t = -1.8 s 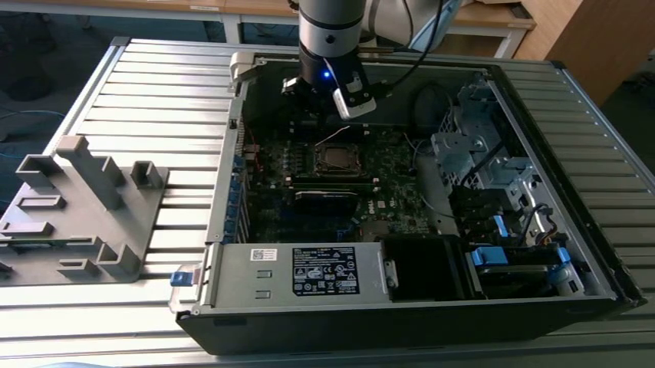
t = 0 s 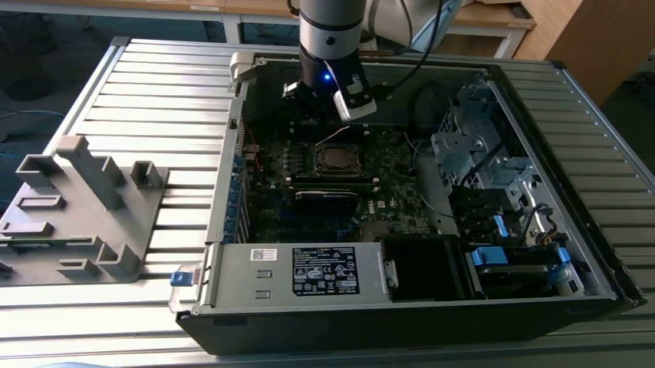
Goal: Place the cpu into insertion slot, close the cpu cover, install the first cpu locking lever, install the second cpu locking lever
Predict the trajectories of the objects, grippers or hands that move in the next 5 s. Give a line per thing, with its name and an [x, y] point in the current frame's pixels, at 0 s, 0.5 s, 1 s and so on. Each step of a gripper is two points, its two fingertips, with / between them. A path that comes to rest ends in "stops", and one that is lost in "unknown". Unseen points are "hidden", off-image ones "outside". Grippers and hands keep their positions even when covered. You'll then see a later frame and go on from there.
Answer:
gripper: [325, 131]/[324, 131] [328, 131]/[327, 131] [330, 130]/[330, 130] [331, 130]/[330, 130] [331, 130]/[330, 130] [333, 130]/[333, 130] [337, 131]/[336, 131] stops

